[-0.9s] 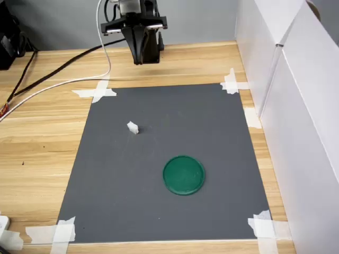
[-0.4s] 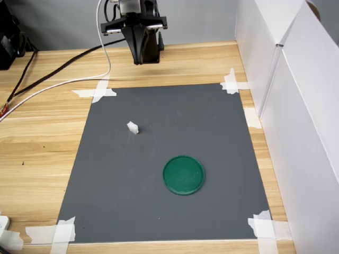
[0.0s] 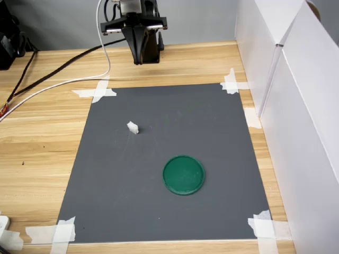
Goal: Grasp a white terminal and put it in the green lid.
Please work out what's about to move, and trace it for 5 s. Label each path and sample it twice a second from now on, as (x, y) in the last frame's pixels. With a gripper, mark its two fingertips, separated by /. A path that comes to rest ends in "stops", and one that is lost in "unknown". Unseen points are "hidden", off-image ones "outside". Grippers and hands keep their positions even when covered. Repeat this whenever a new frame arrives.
gripper: (140, 65)/(140, 65) (143, 69)/(143, 69) (145, 76)/(145, 76) (145, 82)/(145, 82) (138, 89)/(135, 92) (132, 99)/(112, 115) (144, 96)/(124, 115) (144, 104)/(125, 122) (141, 111)/(123, 128) (141, 116)/(124, 134) (137, 122)/(128, 132)

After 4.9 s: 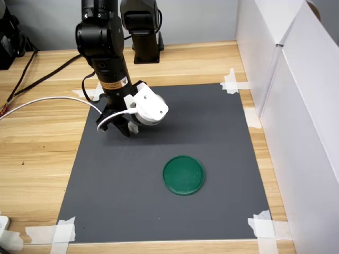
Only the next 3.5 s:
white terminal: (133, 128) (133, 129) (167, 135) (186, 164) (184, 167) (183, 169) stops
gripper: (139, 120)/(126, 134) (135, 127)/(131, 130) (167, 134)/(163, 138) (184, 160)/(181, 165) (186, 162)/(180, 173) (185, 138)/(172, 154) (176, 71)/(175, 71) (153, 31)/(153, 31)

